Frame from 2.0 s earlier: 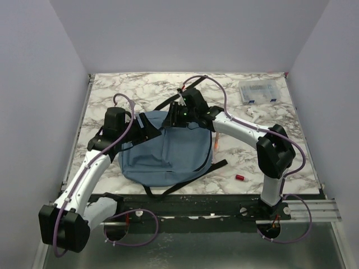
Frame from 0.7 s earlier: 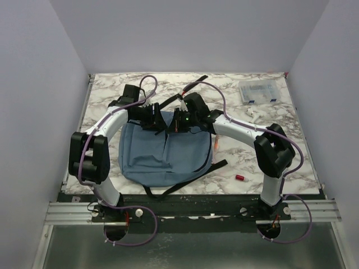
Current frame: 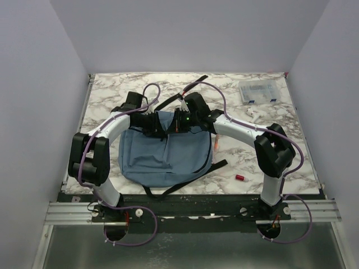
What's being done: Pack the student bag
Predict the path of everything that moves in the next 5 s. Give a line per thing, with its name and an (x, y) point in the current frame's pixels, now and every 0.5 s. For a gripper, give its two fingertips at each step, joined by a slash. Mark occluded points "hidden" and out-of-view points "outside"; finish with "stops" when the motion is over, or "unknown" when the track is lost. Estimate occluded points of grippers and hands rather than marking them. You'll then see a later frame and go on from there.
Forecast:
robot's left gripper: (165, 136)/(166, 136) (165, 155)/(165, 155) (166, 169)/(166, 169) (163, 173)/(171, 170) (156, 148)/(169, 147) (155, 141)/(169, 140) (159, 136)/(164, 136) (159, 133)/(159, 133) (158, 133)/(158, 133) stops
robot's right gripper: (167, 133)/(167, 133) (168, 130)/(168, 130) (167, 130)/(167, 130) (164, 134)/(169, 134) (172, 137)/(172, 137) (174, 139)/(174, 139) (174, 138)/(174, 138) (177, 140)/(178, 140) (211, 117)/(225, 119) (222, 136)/(235, 140) (214, 136)/(224, 139)

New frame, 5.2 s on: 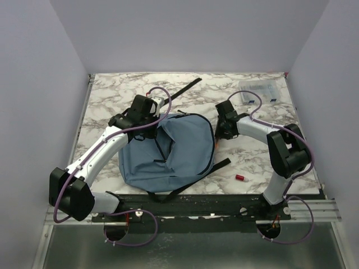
blue backpack: (167, 153) (166, 153) (163, 153) (155, 152) stops
orange pen: (217, 140) (223, 139) (206, 127) (164, 139) (154, 142) stops
robot's left gripper: (157, 134)/(157, 134) (157, 135)/(157, 135) (147, 134)/(147, 134) stops
robot's right gripper: (218, 136)/(221, 137) (229, 133)/(229, 133) (205, 123)/(205, 123) (161, 134)/(161, 134) (148, 134)/(148, 134) (146, 137)/(147, 137) (148, 143)/(156, 142) (203, 132)/(219, 133) (207, 153)/(223, 153) (204, 158)/(218, 158) (209, 156)/(216, 156)

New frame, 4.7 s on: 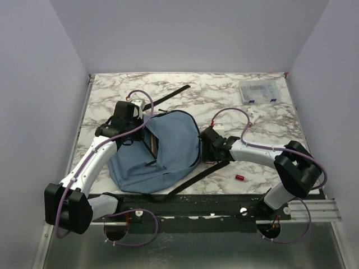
orange pen: (152, 143) (152, 143) (152, 143) (152, 143) (152, 144) (153, 144) (154, 144) (154, 144) (154, 144) (154, 144) (159, 146)
small red and white box: (209, 157) hidden (162, 133) (152, 137) hidden hidden hidden hidden hidden hidden hidden
small red cylinder with white tip: (241, 178) (241, 178) (241, 178) (241, 178) (241, 178) (241, 178) (241, 178) (241, 178) (241, 178) (239, 176) (232, 167)
robot's left gripper: (144, 135)/(144, 135) (145, 134)/(145, 134) (145, 134)/(145, 134) (145, 134)/(145, 134) (146, 134)/(146, 134) (146, 134)/(146, 134) (147, 134)/(147, 134) (148, 134)/(148, 134) (148, 134)/(148, 134) (148, 134)/(148, 134) (152, 135)/(152, 135)
robot's right gripper: (206, 157)/(217, 157) (210, 154)/(217, 155) (191, 126)/(197, 125) (148, 144)/(152, 142) (146, 144)/(157, 141) (165, 131)/(180, 127) (222, 158)/(241, 165) (237, 172)/(252, 184) (239, 169)/(250, 182) (238, 172)/(246, 180) (236, 167)/(236, 167)

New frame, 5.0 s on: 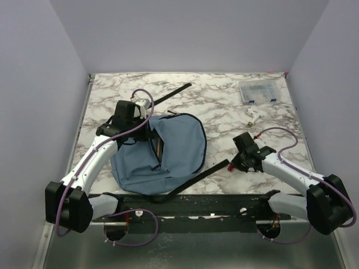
small red cylinder with white tip: (232, 166) (208, 133) (163, 152) (163, 154) (163, 155) hidden hidden hidden hidden hidden hidden
robot's left gripper: (154, 136)/(155, 136) (160, 138)/(160, 138) (158, 137)/(158, 137) (158, 137)/(158, 137) (158, 137)/(158, 137) (152, 148)/(167, 150) (163, 170)/(168, 170) (166, 172)/(166, 172) (167, 170)/(167, 170) (169, 167)/(169, 167) (164, 144)/(164, 144)
robot's right gripper: (234, 165)/(234, 165) (207, 129)/(207, 129) (159, 141)/(159, 141) (156, 143)/(167, 141) (166, 153)/(180, 149) (170, 165)/(183, 160) (170, 170)/(181, 164) (168, 174)/(178, 166) (166, 178)/(174, 170) (164, 171)/(165, 170) (166, 172)/(166, 172)

